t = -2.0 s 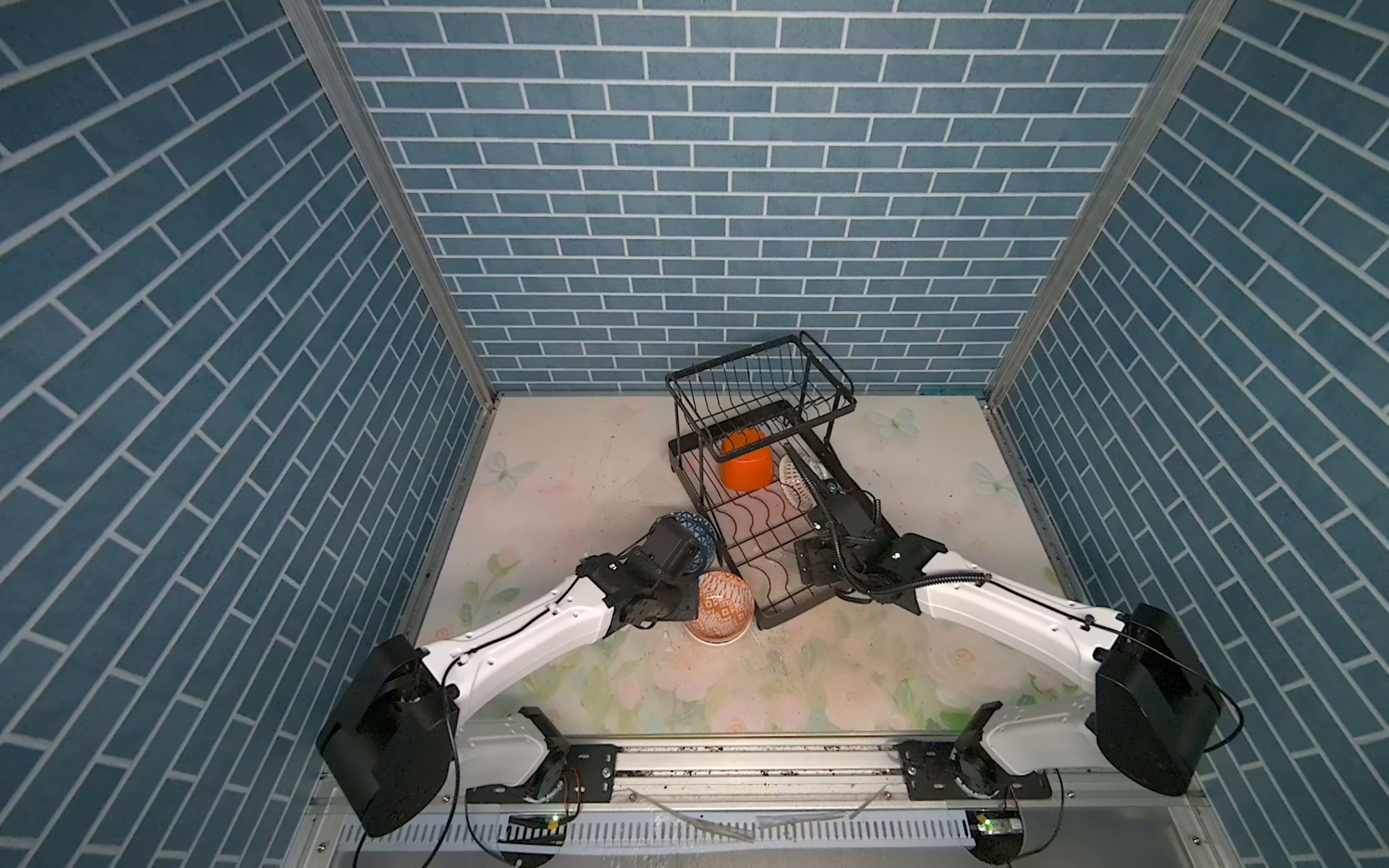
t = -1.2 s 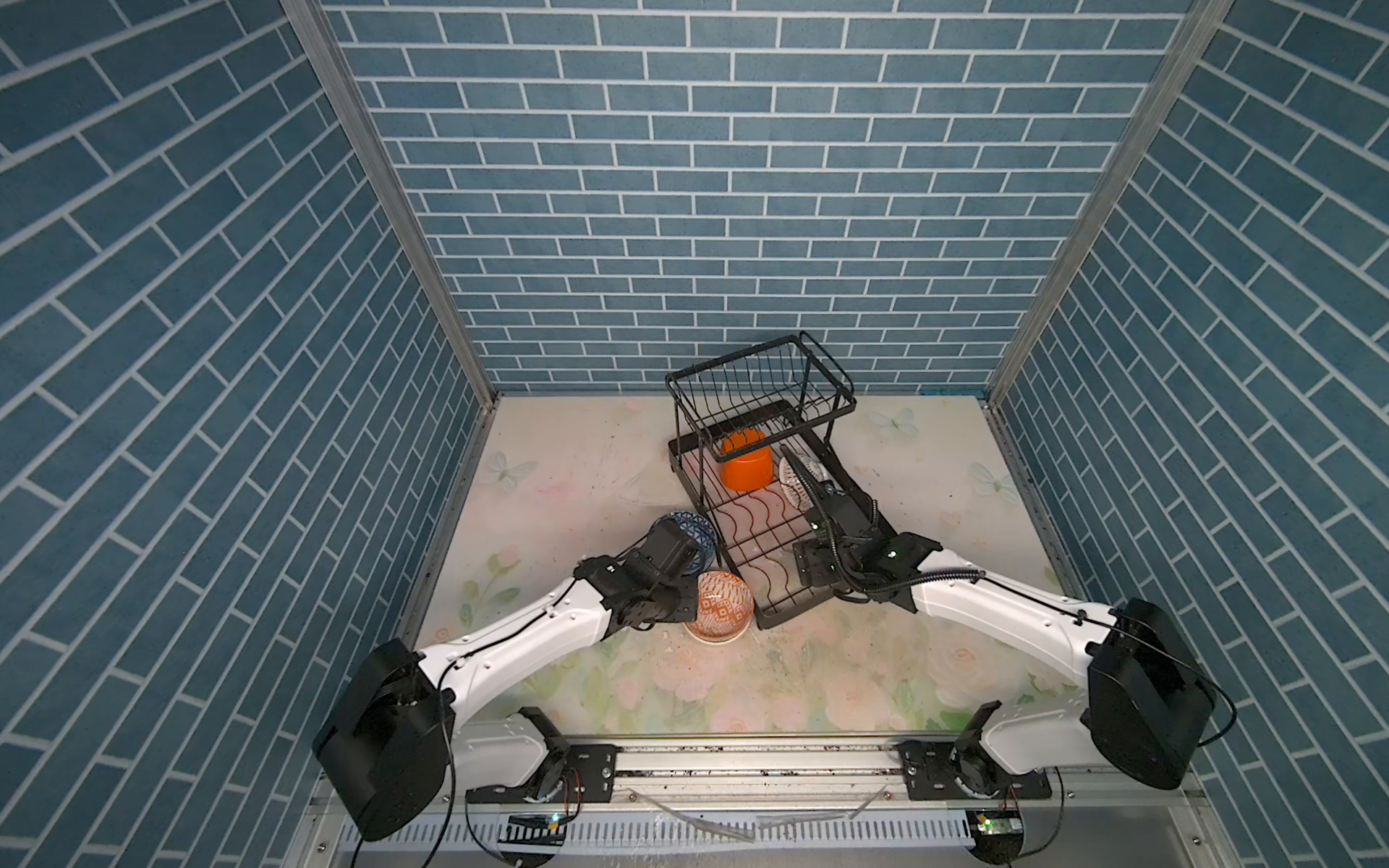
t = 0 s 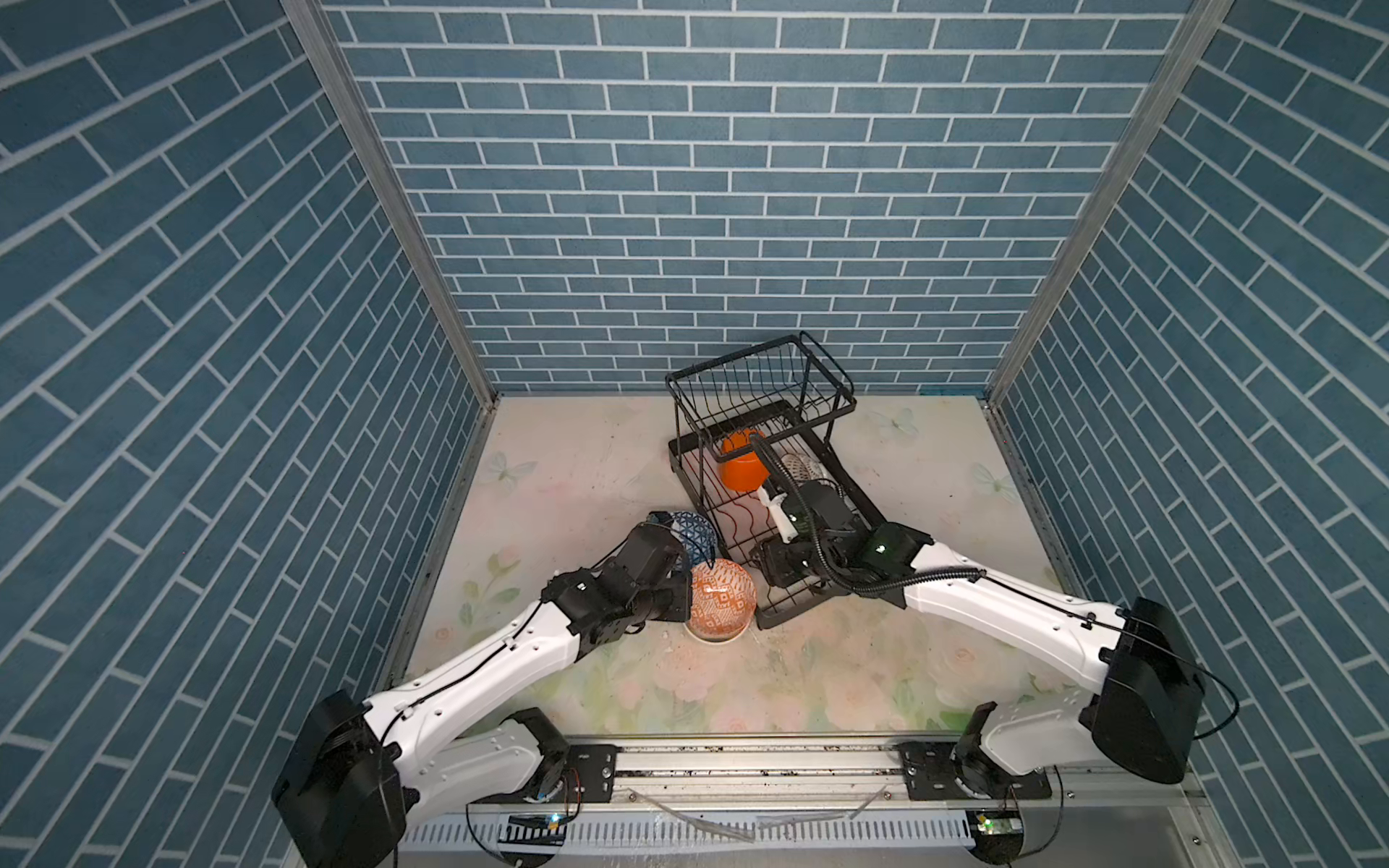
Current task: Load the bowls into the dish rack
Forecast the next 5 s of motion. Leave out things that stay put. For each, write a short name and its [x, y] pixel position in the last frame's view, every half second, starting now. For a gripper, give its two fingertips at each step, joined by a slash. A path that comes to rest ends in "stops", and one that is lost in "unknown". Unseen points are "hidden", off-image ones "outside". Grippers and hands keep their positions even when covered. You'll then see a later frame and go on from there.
orange patterned bowl: [721, 597] [721, 592] [721, 592] [721, 592] [734, 572] [761, 535] [770, 503] [770, 487] stops
robot's left gripper: [684, 590]/[687, 590] [685, 586]/[688, 586] [686, 585]/[688, 585] [685, 586]/[688, 586] [671, 576]/[712, 579] [659, 583]/[710, 588] [655, 582]/[707, 586] [640, 576]/[693, 579] stops
robot's right gripper: [752, 555]/[781, 542] [740, 578]/[759, 567] [736, 573]/[743, 569] [739, 576]/[742, 574] [756, 555]/[759, 553] [798, 511]/[802, 510] [799, 482]/[801, 480] [785, 480]/[787, 478] stops

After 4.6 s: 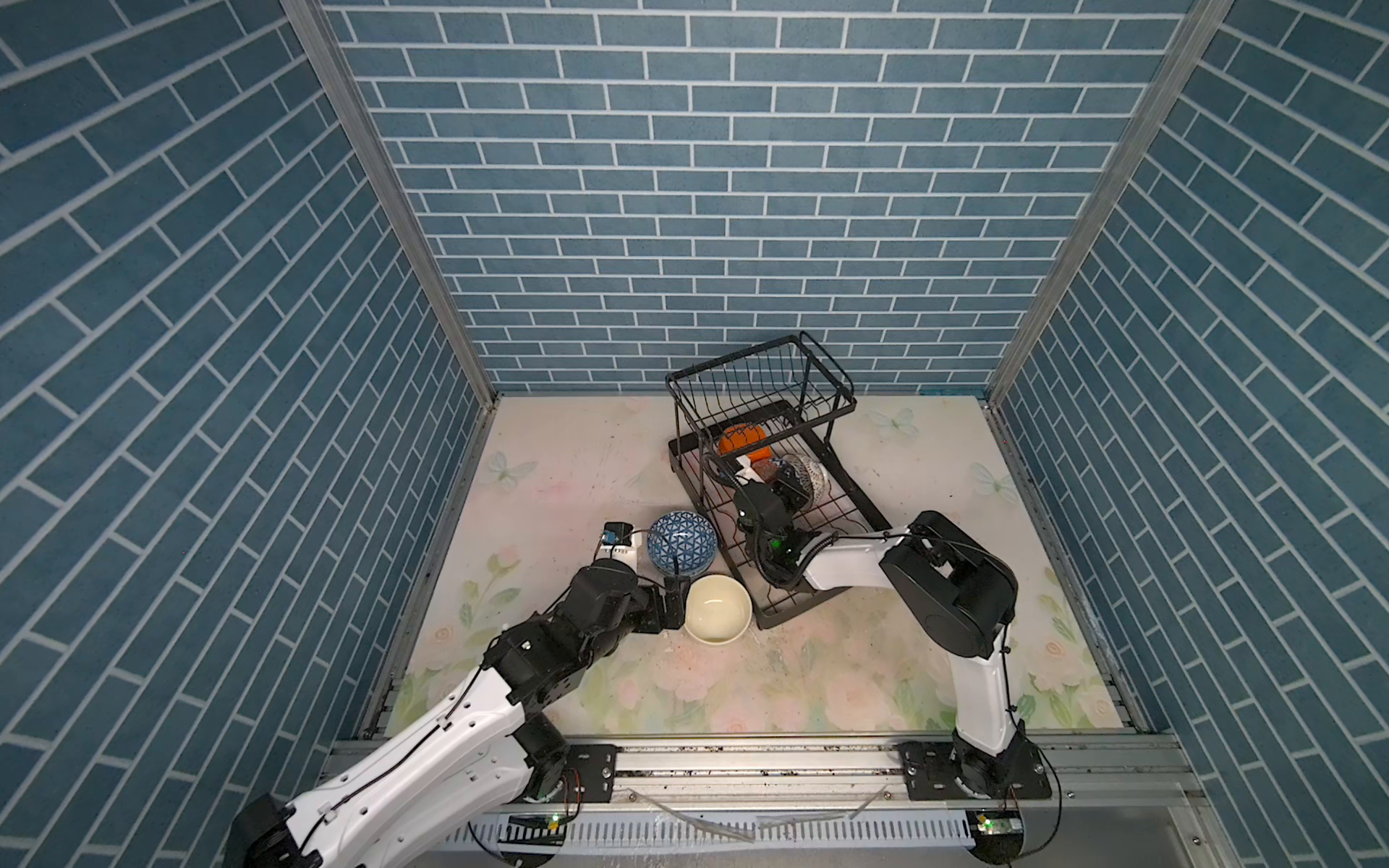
robot's left gripper: [636, 580]/[689, 582] [635, 580]/[689, 582] [633, 579]/[687, 580] [634, 580]/[688, 581] [634, 583]/[688, 585] [635, 583]/[690, 584] [636, 583]/[692, 584] [642, 589]/[697, 591] [643, 594]/[699, 597] [644, 612]/[696, 612] [653, 618]/[693, 618]
robot's right gripper: [787, 468]/[788, 466] [784, 474]/[786, 472] [785, 481]/[790, 477] [782, 490]/[797, 478] [779, 493]/[805, 472] [781, 512]/[814, 493] [808, 526]/[846, 512] [817, 531]/[857, 520] [815, 541]/[853, 531] stops

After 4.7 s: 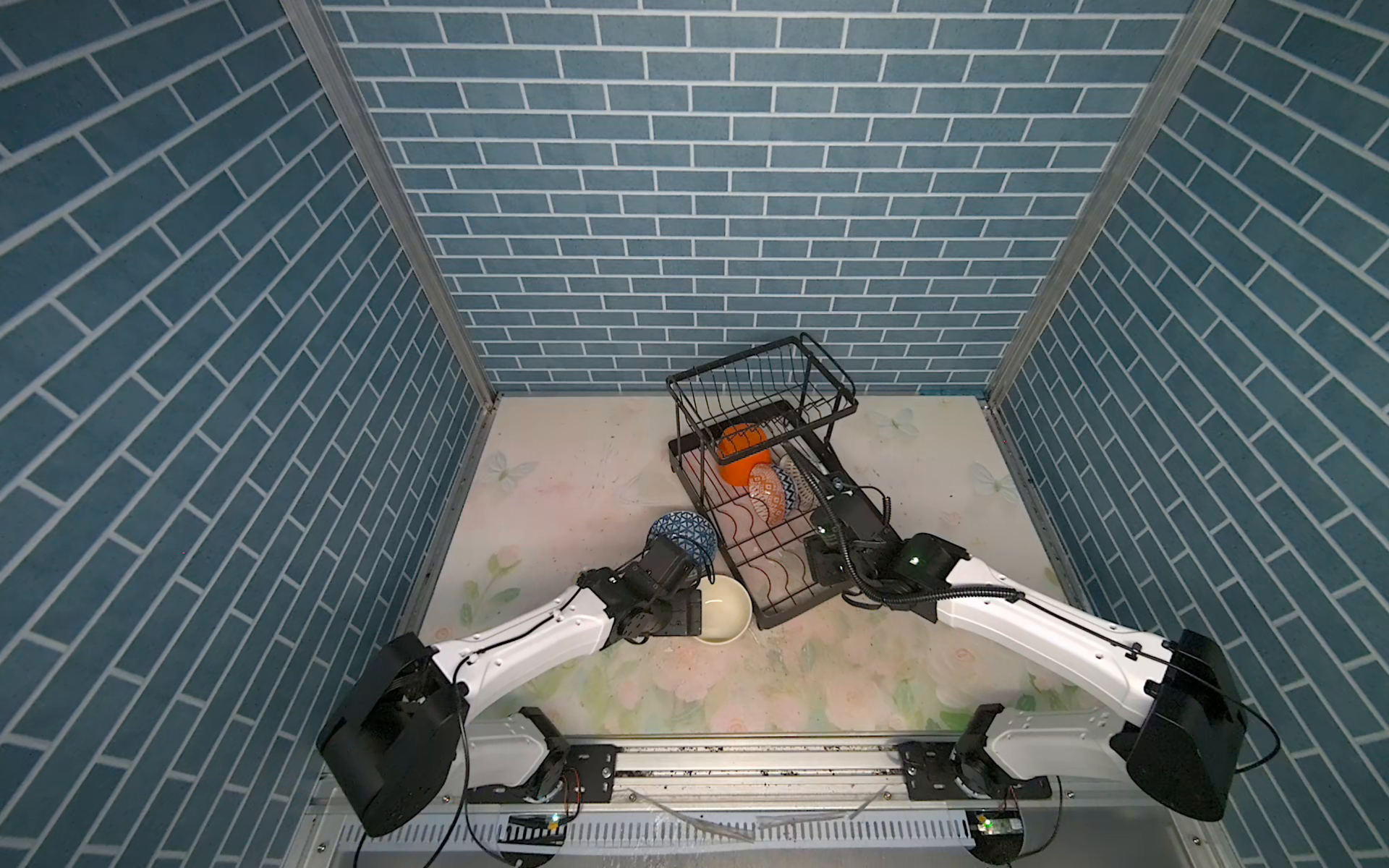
cream bowl: [718, 610] [716, 610] [712, 612] [707, 614] [703, 616] [718, 589] [730, 567] stops
robot's left gripper: [647, 616]/[696, 615] [656, 618]/[689, 617] [655, 624]/[674, 624] [665, 621]/[670, 621] [671, 609]/[676, 610] [678, 585]/[682, 586] [701, 562]/[706, 562] [700, 563]/[705, 564] [700, 562]/[705, 563] [698, 562]/[703, 562] [700, 554]/[716, 554]
robot's right gripper: [812, 544]/[850, 535] [812, 544]/[850, 535] [811, 545]/[849, 536] [811, 545]/[849, 536] [807, 547]/[845, 538] [792, 544]/[829, 534] [767, 552]/[799, 541] [759, 553]/[780, 547] [756, 550]/[767, 547] stops

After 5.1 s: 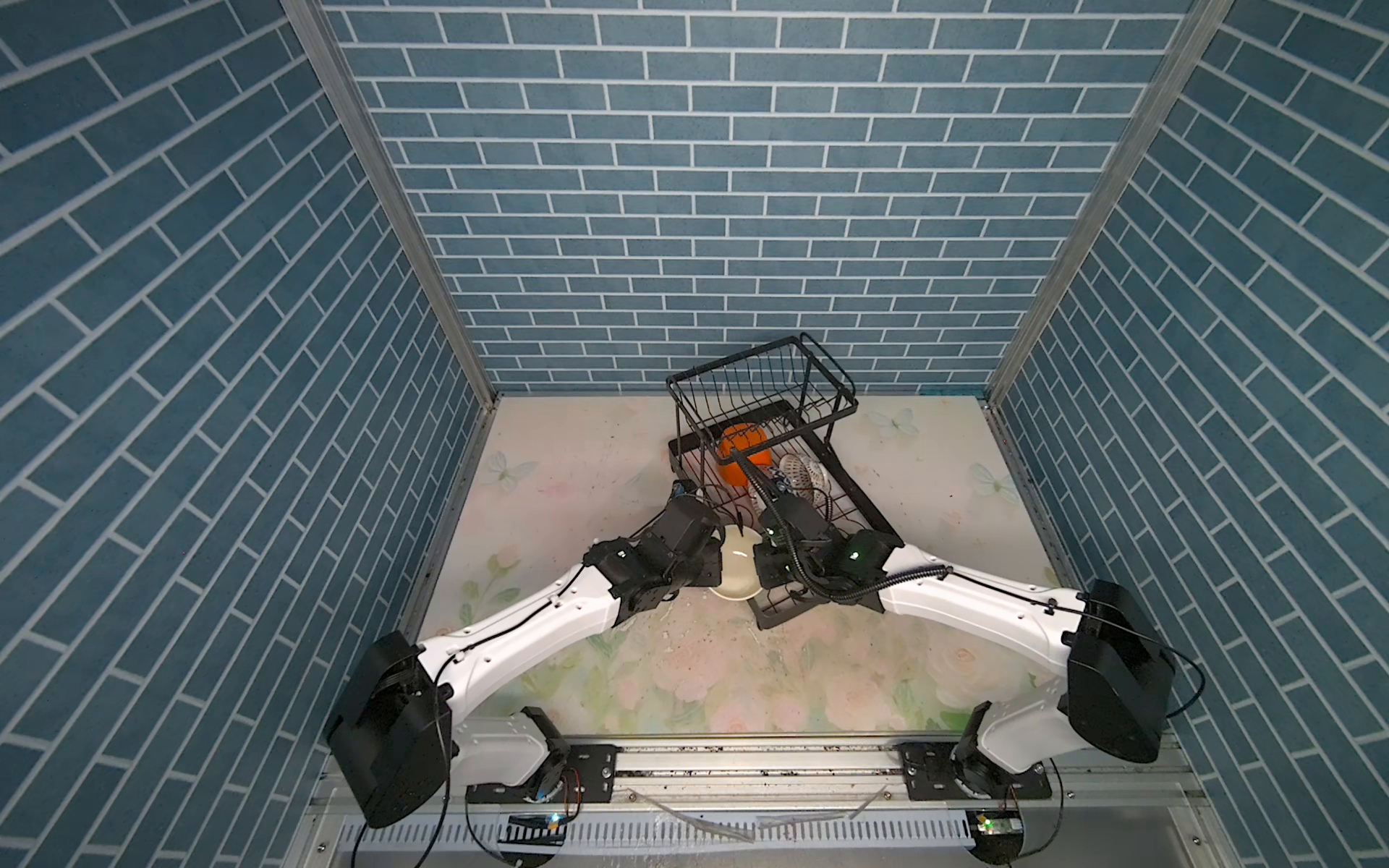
cream bowl: [736, 562] [742, 549] [749, 535] [755, 522] [749, 508] [742, 499] stops
robot's left gripper: [699, 554]/[718, 554] [678, 549]/[733, 549] [651, 558]/[707, 557] [634, 562]/[691, 559] [627, 564]/[684, 559] stops
robot's right gripper: [762, 549]/[766, 548] [770, 542]/[774, 541] [793, 514]/[796, 513] [780, 500]/[783, 498] [763, 489]/[766, 487] [754, 482]/[756, 480] [746, 473]/[748, 471] [751, 470]/[753, 467] [749, 469]/[751, 467] [744, 475]/[746, 473] [745, 481]/[747, 479]

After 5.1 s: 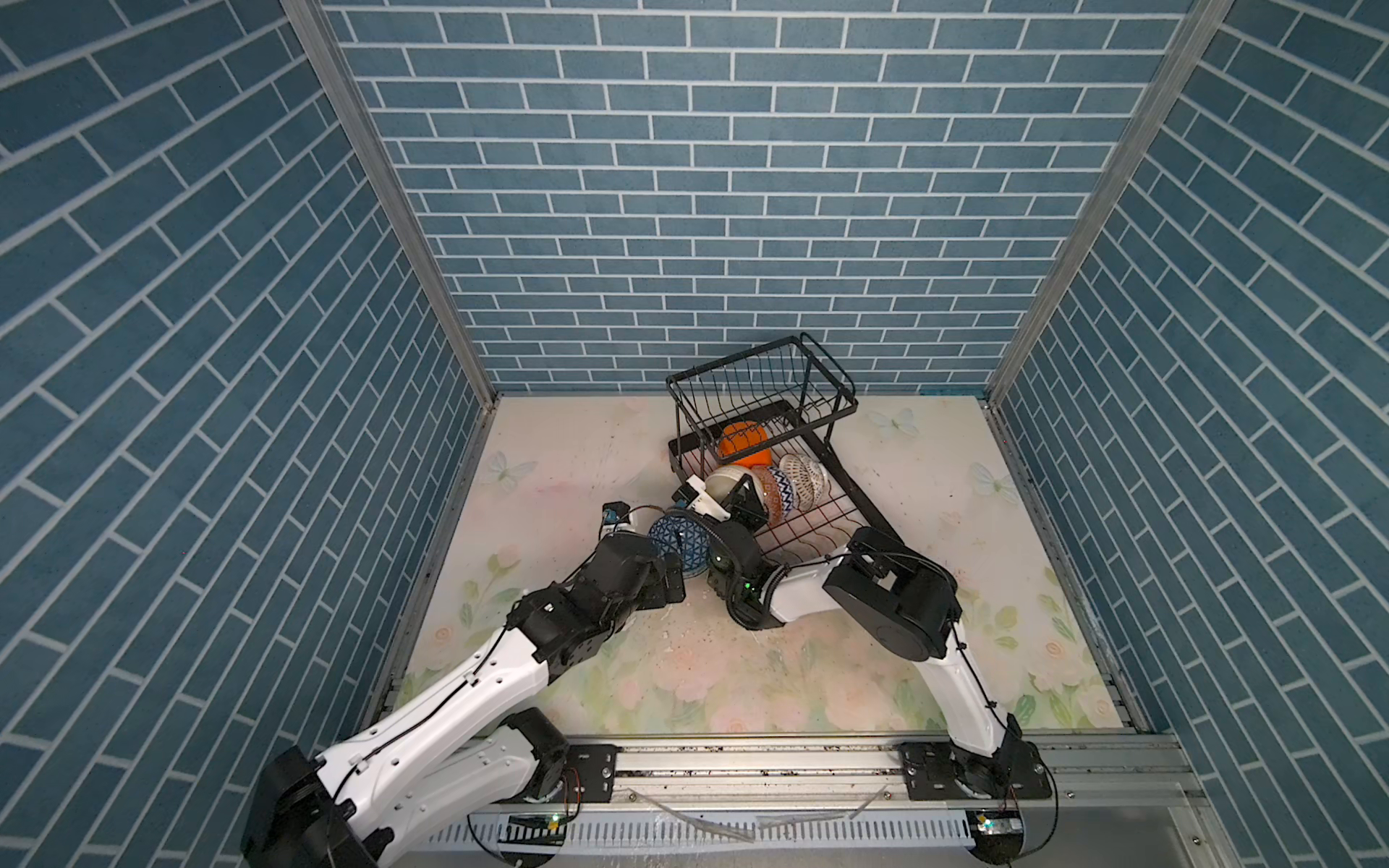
robot's right gripper: [744, 480]/[746, 478] [744, 474]/[746, 472] [750, 476]/[752, 474] [749, 476]/[751, 473] [749, 481]/[751, 479] [742, 487]/[743, 485] [737, 493]/[743, 484] [734, 498]/[746, 478] [732, 496]/[748, 471] [735, 494]/[756, 469] [751, 501]/[785, 476]

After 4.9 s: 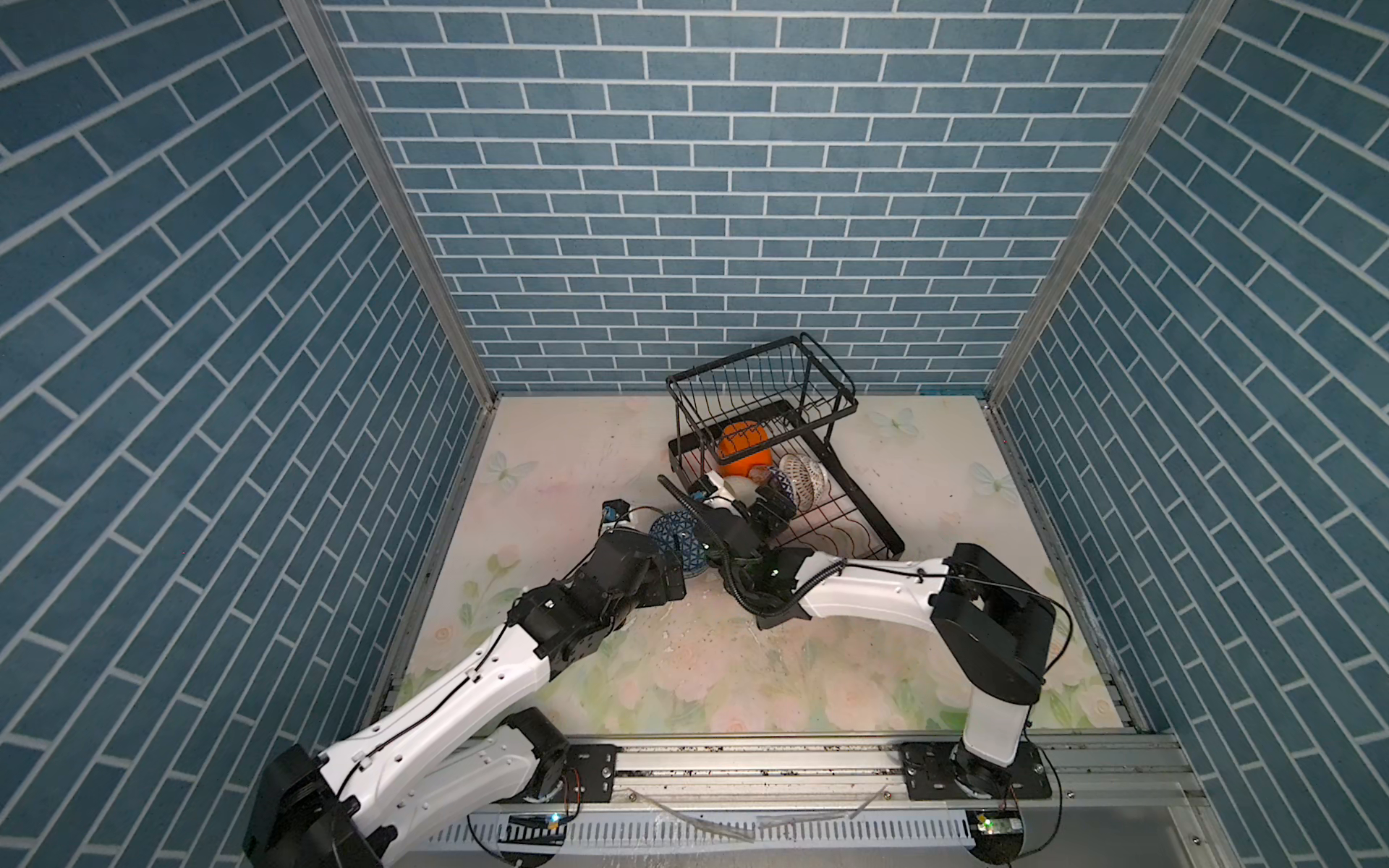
robot's left gripper: [625, 567]/[681, 561] [623, 571]/[679, 563] [619, 563]/[674, 557] [636, 548]/[664, 548] [642, 549]/[658, 550] [652, 545]/[656, 545] stops
robot's right gripper: [744, 501]/[775, 475] [762, 510]/[800, 487] [780, 513]/[823, 495] [781, 528]/[819, 511] [779, 532]/[817, 515] [779, 535]/[816, 518] [778, 538]/[814, 520] [769, 541]/[804, 524] [737, 538]/[769, 522] [710, 538]/[737, 524] [712, 536]/[726, 529]

